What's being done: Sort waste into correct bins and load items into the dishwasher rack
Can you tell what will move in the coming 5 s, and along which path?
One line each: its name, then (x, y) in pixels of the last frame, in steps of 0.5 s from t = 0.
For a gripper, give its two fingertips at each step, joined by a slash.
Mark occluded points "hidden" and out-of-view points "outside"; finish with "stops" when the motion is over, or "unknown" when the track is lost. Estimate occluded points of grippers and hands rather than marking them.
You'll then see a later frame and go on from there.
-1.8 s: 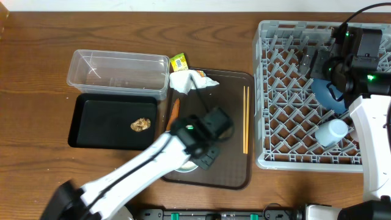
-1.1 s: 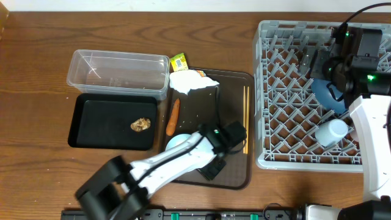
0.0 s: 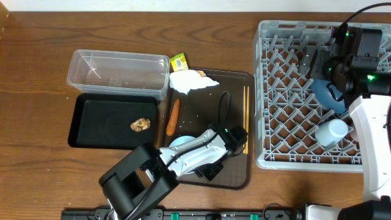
small light blue bowl: (186, 155) hidden hidden (127, 115) (115, 118) (113, 119) (112, 121) (114, 120) (116, 118) (121, 111) (156, 87)
white rice: hidden hidden hidden (123, 132) (111, 137) (108, 134) stops
robot's left gripper: (195, 170)/(196, 171) (199, 144)/(199, 145) (158, 113)/(158, 113) (129, 109)/(129, 109) (115, 115)/(115, 115) (115, 115)/(115, 115) (113, 115)/(113, 115) (112, 114)/(113, 114) (113, 113)/(113, 113) (119, 112)/(120, 112) (129, 77)/(129, 77)

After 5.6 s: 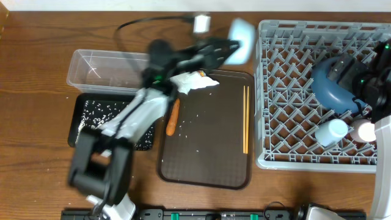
small light blue bowl: (240, 42) (288, 66) (289, 74) (290, 76) (286, 76) (276, 74) (265, 71) (279, 78) (283, 78) stops
large dark blue bowl: (341, 85) (341, 85) (341, 85) (341, 85) (341, 85) (341, 85) (341, 85) (349, 86) stops
light blue cup: (331, 133) (331, 133) (331, 133) (331, 133) (331, 133) (331, 133) (331, 133) (341, 135) stops
pink cup: (364, 131) (364, 131) (364, 131) (364, 131) (364, 131) (364, 131) (364, 131) (374, 132) stops
robot's left gripper: (242, 39)/(242, 40) (290, 56)/(290, 56) (289, 62)/(289, 62) (291, 61)/(291, 61) (290, 67)/(291, 64) (277, 65)/(280, 50) (256, 64)/(260, 47) (273, 80)/(280, 65) (266, 77)/(275, 63) (193, 64)/(210, 50) (156, 77)/(180, 76)
robot's right gripper: (333, 65)/(363, 84) (334, 69)/(363, 89) (333, 71)/(362, 91) (333, 72)/(361, 92) (332, 73)/(361, 93) (332, 73)/(361, 93) (333, 72)/(361, 92) (333, 72)/(361, 92) (332, 72)/(361, 92) (328, 74)/(352, 88) (266, 93)/(268, 93)

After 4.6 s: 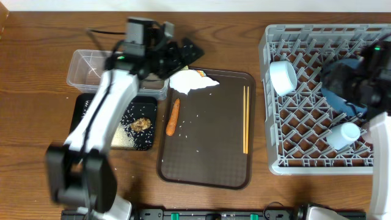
wooden chopstick: (244, 120) (244, 120) (244, 119) (243, 118) (241, 116) (244, 93) (248, 47) (240, 42) (231, 37) stops
robot's left gripper: (178, 65)/(199, 53) (153, 83)/(177, 82) (149, 96)/(174, 95) (150, 99)/(174, 98) (150, 100)/(174, 99) (147, 100)/(172, 99) (144, 100)/(173, 99) stops
robot's right gripper: (321, 77)/(336, 85) (254, 95)/(256, 95) (239, 101)/(243, 101) (242, 106)/(246, 106) (241, 108)/(241, 108) (248, 78)/(248, 78) (317, 64)/(317, 64) (277, 61)/(277, 61) (233, 45)/(234, 45) (218, 29)/(231, 29) (221, 50)/(226, 51)

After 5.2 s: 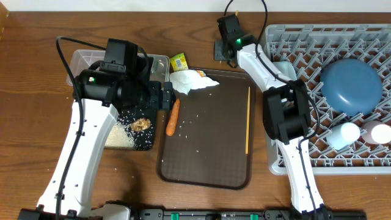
wooden chopstick: (232, 40) (229, 41) (226, 42) (224, 43) (225, 43) (225, 44) (225, 45) stops
robot's right gripper: (225, 52)/(225, 52) (229, 54)/(229, 54) (223, 31)/(238, 32) (217, 45)/(227, 43) (224, 46)/(224, 46) (226, 46)/(226, 46) (228, 35)/(228, 35) (217, 33)/(233, 30) (217, 44)/(225, 42) (222, 46)/(222, 46) (223, 39)/(223, 39)

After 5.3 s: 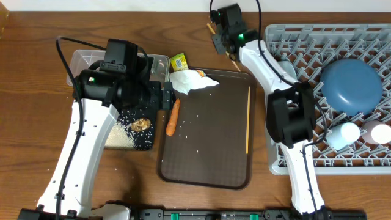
wooden chopstick: (224, 48) hidden hidden (223, 48) (224, 47) (225, 46) (232, 55) (267, 62) (303, 62) (306, 79) (302, 97)
robot's right gripper: (224, 36)/(224, 36) (219, 35)/(226, 32) (212, 45)/(222, 41) (222, 46)/(223, 46) (223, 45)/(223, 45) (222, 41)/(222, 41) (228, 49)/(228, 49) (264, 59)/(264, 59) (307, 60)/(307, 60) (313, 69)/(319, 69) (285, 63)/(295, 61)

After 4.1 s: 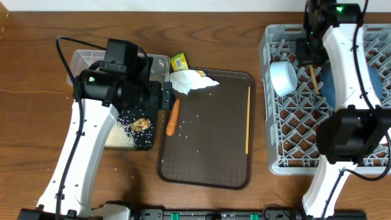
wooden chopstick: (310, 62) (305, 84) (302, 97) hidden (302, 97) stops
wooden chopstick: (247, 120) (247, 120) (247, 120) (247, 120) (247, 120) (244, 120) (236, 102) (288, 86) (325, 80) (311, 90) (303, 96)
robot's right gripper: (312, 63)/(312, 63) (310, 70)/(323, 68) (265, 65)/(275, 63) (224, 115)/(232, 113) (237, 118)/(248, 119) (245, 118)/(245, 118) (236, 103)/(236, 103) (306, 67)/(306, 67) (324, 76)/(330, 76) (281, 58)/(295, 55) (252, 55)/(276, 49)

